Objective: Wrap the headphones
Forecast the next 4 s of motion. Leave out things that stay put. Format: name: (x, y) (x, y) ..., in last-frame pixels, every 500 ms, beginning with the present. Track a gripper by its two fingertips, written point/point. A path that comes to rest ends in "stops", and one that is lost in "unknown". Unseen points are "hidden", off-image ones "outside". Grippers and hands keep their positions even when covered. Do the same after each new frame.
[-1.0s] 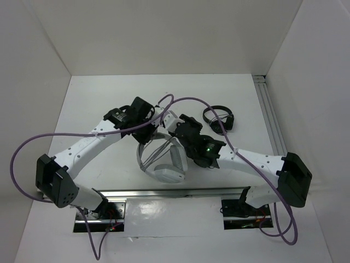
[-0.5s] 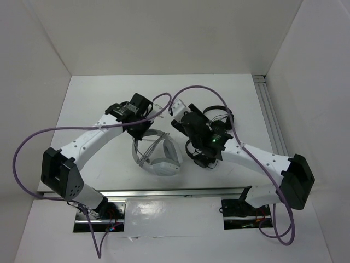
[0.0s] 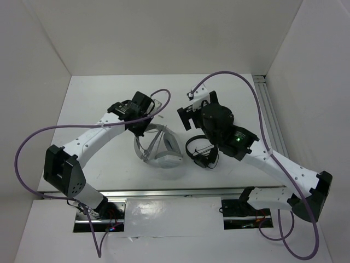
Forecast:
white headphones: (159, 146) (162, 134) (165, 122) (152, 112) (116, 100) (110, 101) stops
robot's left gripper: (140, 133)/(141, 133) (141, 127)/(142, 127) (145, 115)/(145, 115) (132, 111)/(133, 111) (90, 108)/(90, 108) (93, 114)/(93, 114) (83, 118)/(94, 108) (79, 104)/(89, 91) (80, 117)/(96, 107)
robot's right gripper: (184, 113)/(204, 103) (190, 117)/(211, 108) (188, 125)/(207, 116) (186, 127)/(206, 118) (180, 138)/(197, 127) (172, 148)/(188, 136) (169, 152)/(184, 139) (167, 152)/(182, 139) (184, 138)/(204, 129)

